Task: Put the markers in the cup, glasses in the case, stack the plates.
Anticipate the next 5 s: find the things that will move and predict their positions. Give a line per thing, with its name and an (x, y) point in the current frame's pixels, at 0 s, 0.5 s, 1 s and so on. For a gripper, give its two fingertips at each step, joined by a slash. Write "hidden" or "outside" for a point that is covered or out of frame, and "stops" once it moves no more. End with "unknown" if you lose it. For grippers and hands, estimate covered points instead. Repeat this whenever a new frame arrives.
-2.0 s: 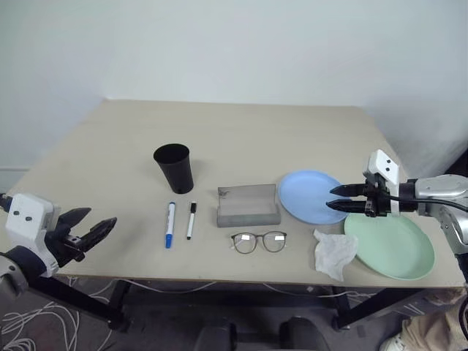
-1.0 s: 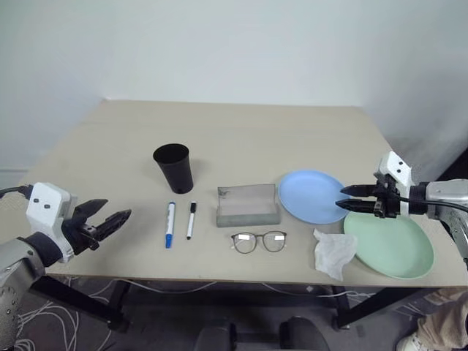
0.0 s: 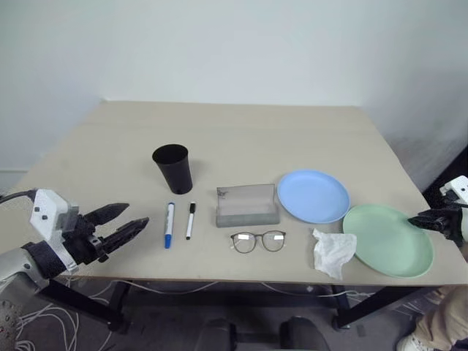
green plate: (388, 241) (386, 239) (386, 235) (382, 218) (349, 195) (314, 183) (307, 192) stops
blue-capped white marker: (170, 225) (170, 225) (168, 226) (164, 228) stops
right gripper: (417, 215)/(407, 220) (416, 229)/(413, 230) (414, 225)/(412, 226) (412, 204)/(411, 206) (379, 183)/(377, 184) (343, 173)/(342, 175) (334, 181)/(333, 183) (332, 185)/(330, 190) (328, 211)/(323, 226) (316, 223)/(309, 239) (312, 232)/(308, 243)

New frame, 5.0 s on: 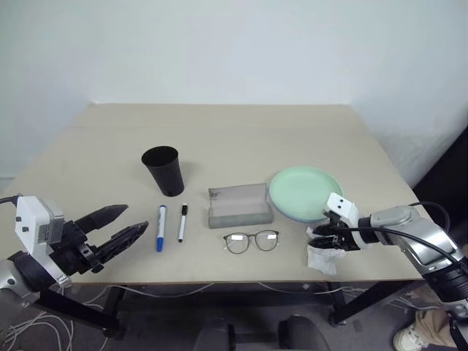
crumpled white tissue: (326, 249) (324, 249) (307, 201) (307, 188) (313, 193) stops
dark-framed glasses: (252, 241) (252, 241) (252, 241) (252, 241) (252, 241) (252, 241) (252, 241) (252, 241) (252, 241) (252, 241) (250, 229)
left gripper: (129, 205)/(148, 222) (129, 205)/(148, 222) (132, 203)/(152, 220) (142, 196)/(161, 213) (168, 188)/(184, 208) (217, 206)/(225, 226) (251, 220)/(253, 241) (256, 227)/(257, 247) (255, 227)/(256, 243) (258, 233)/(258, 237) (256, 223)/(256, 227)
right gripper: (312, 232)/(308, 243) (311, 235)/(309, 238) (298, 187)/(297, 189) (298, 163)/(297, 168) (301, 151)/(297, 163) (298, 166)/(297, 179) (295, 176)/(296, 189) (295, 178)/(295, 192) (293, 178)/(294, 192) (292, 177)/(292, 190) (290, 176)/(291, 190)

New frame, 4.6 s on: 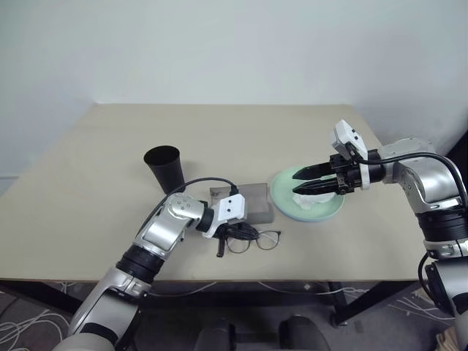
dark-framed glasses: (253, 240) (250, 226) (246, 212) (243, 202) (241, 209) (241, 211) (240, 210) (240, 215) stops
left gripper: (259, 233)/(259, 237) (255, 221)/(255, 224) (251, 208)/(251, 211) (247, 200)/(247, 203) (245, 208)/(245, 212) (245, 208)/(244, 211) (244, 207)/(244, 211) (244, 214)/(244, 218) (245, 211)/(245, 222) (243, 186)/(245, 196) (235, 176)/(236, 180)
right gripper: (292, 177)/(292, 190) (290, 176)/(290, 189) (288, 175)/(288, 189) (287, 174)/(287, 188) (286, 174)/(286, 188) (284, 174)/(284, 188) stops

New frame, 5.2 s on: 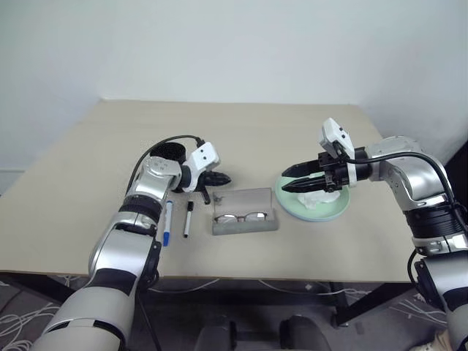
gray glasses case: (244, 211) (245, 222) stops
black-capped white marker: (187, 219) (187, 219) (187, 219) (187, 219) (189, 216) (192, 209) (195, 203) (195, 129) (168, 102) hidden hidden
left gripper: (230, 178)/(231, 181) (232, 209)/(232, 212) (235, 197)/(235, 199) (195, 199)/(208, 200) (185, 198)/(200, 198) (196, 194)/(205, 195) (206, 189)/(210, 192) (204, 112)/(208, 114) (168, 83)/(173, 84) (157, 99)/(170, 101) (158, 105)/(180, 107)
right gripper: (282, 174)/(282, 188) (279, 174)/(279, 188) (278, 174)/(278, 188) (275, 175)/(276, 189) (274, 175)/(274, 189) (273, 175)/(273, 189) (272, 175)/(272, 189) stops

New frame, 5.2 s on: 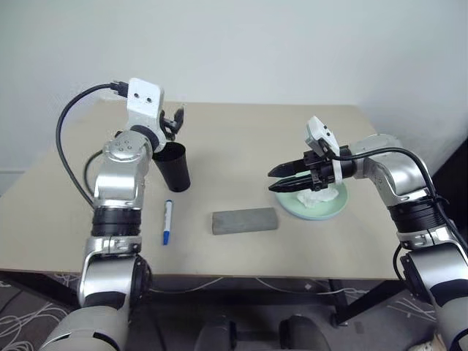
blue-capped white marker: (167, 224) (164, 224) (164, 224) (162, 225) (191, 154) (167, 105) (157, 118) (157, 137) (164, 159) (166, 169) (167, 169)
left gripper: (158, 107)/(183, 108) (175, 199)/(196, 207) (156, 216)/(174, 219) (162, 218)/(168, 219) (189, 149)/(195, 153) (167, 102)/(173, 103) (155, 114)/(162, 115) (155, 132)/(162, 132) (149, 135)/(172, 137) (137, 160)/(166, 172) (118, 191)/(146, 217)

